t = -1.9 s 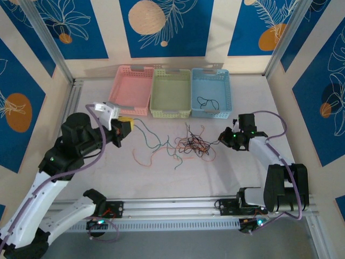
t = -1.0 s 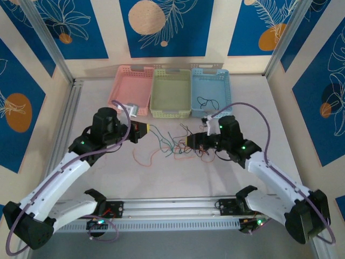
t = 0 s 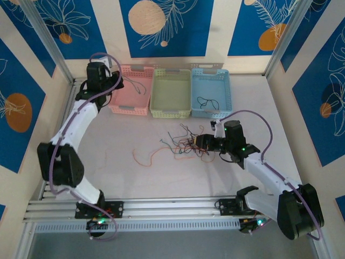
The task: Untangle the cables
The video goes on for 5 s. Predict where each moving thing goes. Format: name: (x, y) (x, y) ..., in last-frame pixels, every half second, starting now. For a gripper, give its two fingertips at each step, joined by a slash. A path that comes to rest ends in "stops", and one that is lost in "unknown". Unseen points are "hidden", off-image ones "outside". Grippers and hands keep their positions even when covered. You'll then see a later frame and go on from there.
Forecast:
green cable: (135, 86) (134, 95) stops
green cable: (174, 145) (174, 145) (174, 145) (174, 145) (174, 145) (173, 145) (167, 134) (157, 118) (143, 96) (139, 91) (139, 94)
robot's left gripper: (119, 76)/(119, 76) (119, 82)/(130, 78) (130, 110)/(141, 109) (153, 146)/(165, 147) (159, 139)/(167, 140) (163, 138)/(163, 138) (160, 133)/(160, 133) (141, 114)/(142, 114) (129, 95)/(129, 95) (127, 82)/(127, 82) (124, 85)/(131, 84)

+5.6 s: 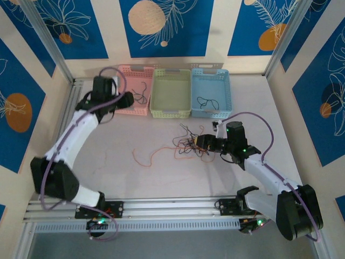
long black cable: (191, 141) (191, 141) (191, 141) (191, 141) (191, 142) (186, 145) (182, 147) (179, 149) (178, 150) (165, 149) (159, 149)
crumpled black cable: (197, 144) (197, 144) (197, 144) (197, 144) (197, 144) (191, 147) (186, 150) (183, 153) (182, 155) (170, 153) (163, 153)
orange cable: (179, 150) (179, 150) (179, 150) (179, 150) (179, 150) (179, 151) (178, 152) (177, 152) (177, 152) (174, 152) (172, 152)
robot's left gripper: (121, 100)/(132, 98) (141, 156)/(150, 157) (139, 160)/(148, 161) (138, 160)/(148, 160) (138, 159)/(147, 160) (143, 154)/(152, 155) (160, 145)/(168, 149) (168, 136)/(175, 141) (173, 134)/(173, 134) (160, 128)/(160, 128) (152, 132)/(152, 132)
robot's right gripper: (196, 140)/(201, 141) (202, 129)/(211, 132) (204, 136)/(215, 137) (186, 126)/(195, 125) (184, 128)/(186, 127) (175, 136)/(175, 136) (176, 133)/(176, 133) (176, 136)/(176, 136) (176, 137)/(176, 137) (176, 138)/(181, 135) (168, 150)/(174, 142)

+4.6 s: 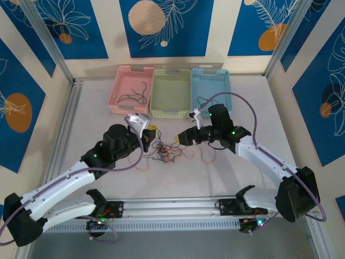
long black cable: (162, 148) (158, 149) (154, 150) (152, 151) (151, 151) (150, 151) (150, 151) (150, 147) (145, 133) (132, 130) (84, 137)
crumpled black cable: (167, 152) (163, 153) (158, 154) (157, 155) (158, 156) (158, 156) (157, 156) (162, 151) (176, 134) (189, 135) (192, 135)
robot's left gripper: (157, 127)/(157, 128) (151, 132)/(152, 132) (149, 131)/(150, 131) (149, 130)/(149, 130) (146, 129)/(147, 129) (144, 130)/(144, 130) (143, 130)/(144, 130) (142, 129)/(143, 130) (107, 123)/(108, 123) (83, 122)/(83, 123) (42, 114)/(42, 114)
robot's right gripper: (175, 139)/(181, 136) (167, 153)/(172, 144) (159, 157)/(163, 147) (156, 156)/(158, 150) (163, 150)/(168, 143) (168, 159)/(174, 155) (168, 161)/(173, 157) (170, 161)/(170, 160) (191, 142)/(191, 142) (201, 143)/(201, 143) (204, 143)/(204, 143)

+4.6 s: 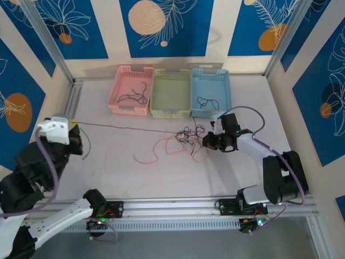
long black cable: (129, 129) (73, 139) (125, 118) (154, 94) (187, 74) (194, 81) (194, 88) (196, 67) (197, 73) (199, 77) (202, 76)
robot's left gripper: (75, 120)/(75, 120) (43, 114)/(44, 114) (105, 96)/(106, 96) (152, 53)/(153, 53) (180, 35)/(180, 36) (194, 40)/(195, 40) (198, 51)/(198, 51) (195, 25)/(196, 25) (205, 49)/(205, 49) (206, 43)/(206, 43) (206, 32)/(207, 33)

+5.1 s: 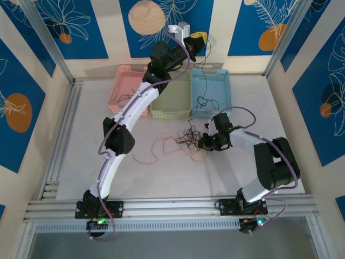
long black cable: (202, 77) (200, 85) (202, 73) (201, 82) (202, 91) (203, 100) (204, 104) stops
robot's left gripper: (207, 34)/(207, 34) (208, 44)/(208, 44) (208, 34)/(209, 34) (208, 31)/(209, 32) (211, 68)/(211, 68) (200, 78)/(213, 85) (178, 68)/(194, 77) (138, 111)/(155, 119) (120, 139)/(137, 144) (115, 145)/(133, 151) (115, 146)/(132, 152)
robot's right gripper: (199, 147)/(199, 147) (199, 146)/(199, 146) (199, 147)/(199, 147) (199, 147)/(199, 147) (198, 147)/(198, 147) (198, 147)/(200, 147) (198, 145)/(203, 146) (203, 126)/(213, 126) (182, 94)/(189, 90) (184, 99)/(188, 92) (182, 107)/(185, 100)

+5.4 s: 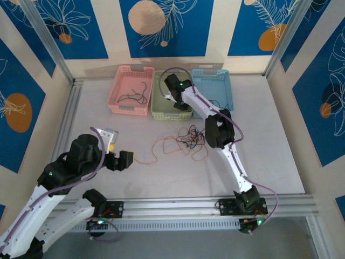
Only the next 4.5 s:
robot's left gripper: (115, 146)/(132, 153) (115, 147)/(132, 153) (115, 148)/(133, 153) (116, 148)/(134, 154) (116, 148)/(134, 154) (117, 148)/(135, 154) (117, 148)/(135, 153) (119, 146)/(137, 152) (156, 102)/(172, 108) (175, 95)/(186, 102)
robot's right gripper: (186, 105)/(188, 101) (187, 96)/(187, 96) (201, 83)/(207, 79) (201, 106)/(206, 101) (196, 102)/(201, 96) (192, 100)/(193, 99) (194, 88)/(194, 88) (178, 87)/(184, 83) (197, 94)/(205, 95) (207, 104)/(214, 106)

